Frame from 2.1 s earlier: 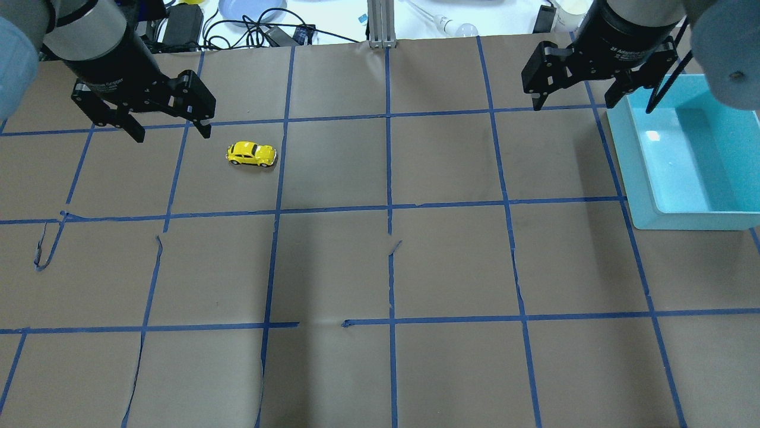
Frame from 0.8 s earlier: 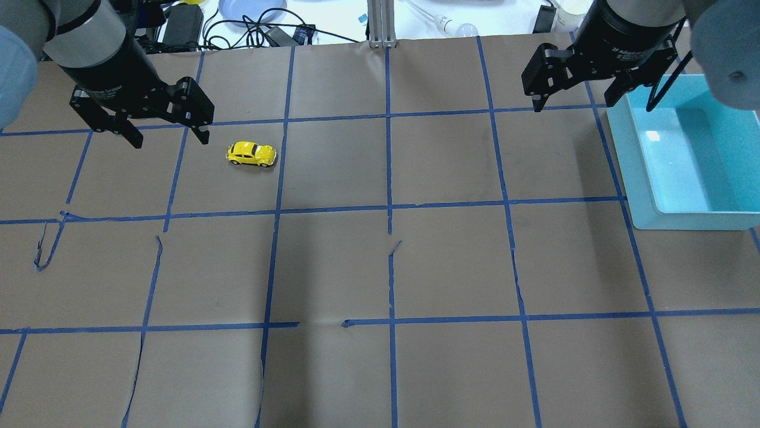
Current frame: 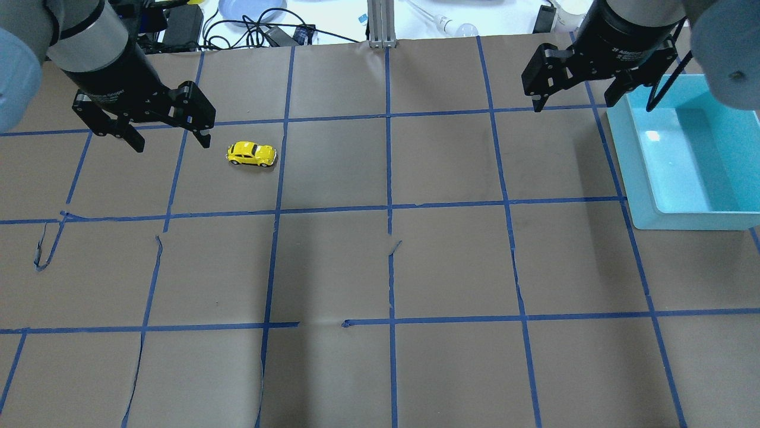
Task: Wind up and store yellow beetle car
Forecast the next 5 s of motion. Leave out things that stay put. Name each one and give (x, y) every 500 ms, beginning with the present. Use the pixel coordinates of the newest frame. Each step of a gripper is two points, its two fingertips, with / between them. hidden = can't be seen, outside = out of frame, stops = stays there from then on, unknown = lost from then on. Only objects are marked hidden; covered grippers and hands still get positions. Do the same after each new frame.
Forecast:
robot's left gripper: (146, 148)/(206, 143) (146, 149)/(206, 143) (146, 151)/(205, 145) (145, 149)/(203, 146) (135, 138)/(193, 122) (152, 133)/(200, 105) (187, 164)/(218, 128) (208, 166)/(229, 130) (225, 158)/(240, 123) (236, 165)/(247, 132) (241, 170)/(249, 137)

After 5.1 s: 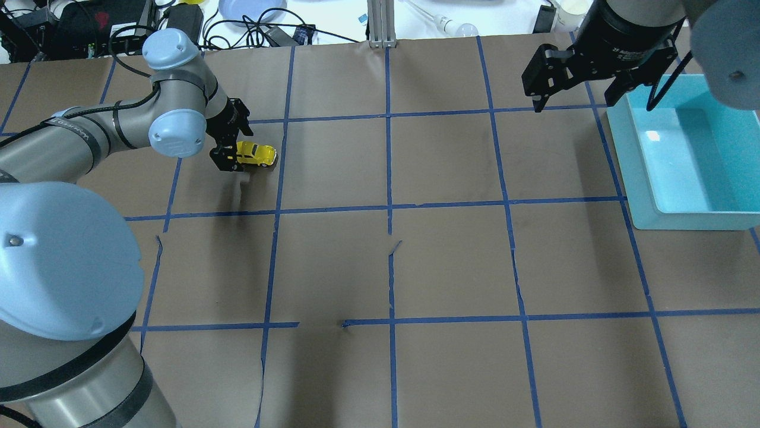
yellow beetle toy car: (252, 155) (252, 155) (253, 153) (258, 148) (279, 149) (300, 151) (293, 154) (277, 155) (259, 156) (241, 156) (221, 156)
robot's left gripper: (242, 171)/(250, 138) (243, 170)/(250, 139) (252, 162)/(256, 142) (258, 153)/(260, 137) (297, 149)/(295, 134) (303, 156)/(300, 141) (296, 160)/(296, 145) (281, 160)/(281, 145) (264, 161)/(265, 146) (242, 162)/(244, 147) (218, 163)/(220, 148)

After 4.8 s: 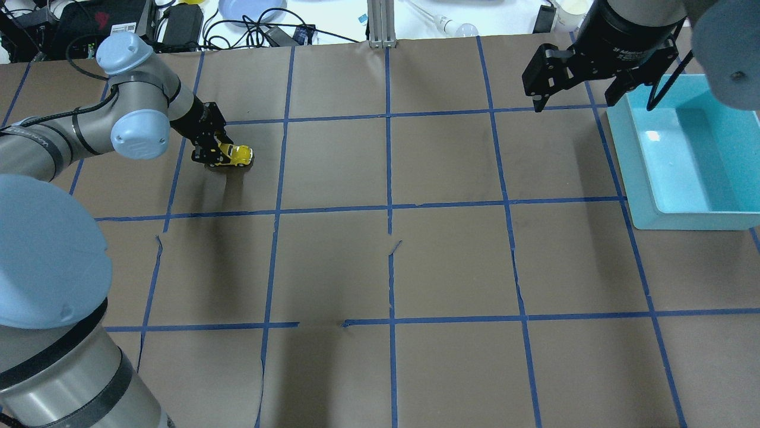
yellow beetle toy car: (228, 156) (216, 156) (264, 157) (440, 158) (574, 159) stops
robot's left gripper: (225, 163)/(228, 148) (208, 164)/(211, 148) (205, 162)/(210, 129) (194, 131)/(216, 96) (161, 114)/(202, 90) (182, 117)/(227, 92) (174, 112)/(228, 99) (163, 126)/(222, 115) (158, 153)/(217, 144) stops
robot's right gripper: (539, 105)/(606, 100) (539, 105)/(606, 100) (539, 105)/(606, 100) (539, 105)/(606, 100) (540, 106)/(606, 100) (540, 106)/(606, 100) (543, 104)/(607, 94) (540, 122)/(588, 98) (570, 118)/(590, 84) (575, 123)/(574, 86) (579, 139)/(574, 104)

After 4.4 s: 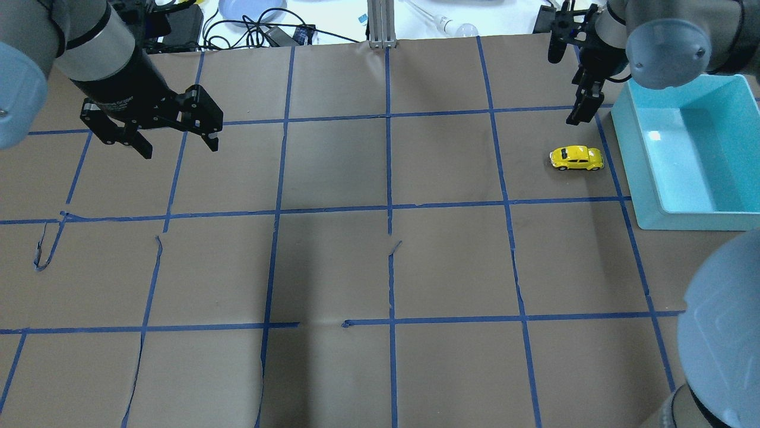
yellow beetle toy car: (576, 158) (576, 158) (576, 158) (576, 158) (577, 156) (603, 149) (648, 137) (694, 125) (690, 136) (673, 153) (671, 157)
robot's right gripper: (574, 122)/(575, 85) (579, 137)/(574, 102) (582, 155)/(574, 121) (583, 164)/(574, 131) (579, 165)/(574, 144) (584, 155)/(581, 138) (620, 127)/(616, 108) (701, 128)/(697, 109) (693, 146)/(689, 128) (677, 161)/(672, 138) (689, 143)/(681, 105)

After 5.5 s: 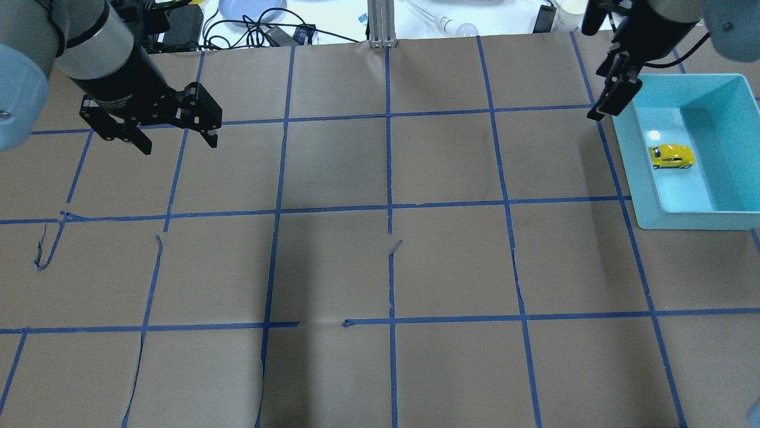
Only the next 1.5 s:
robot's right gripper: (594, 115)/(603, 75) (495, 114)/(537, 84) (484, 114)/(541, 98) (499, 104)/(558, 95)

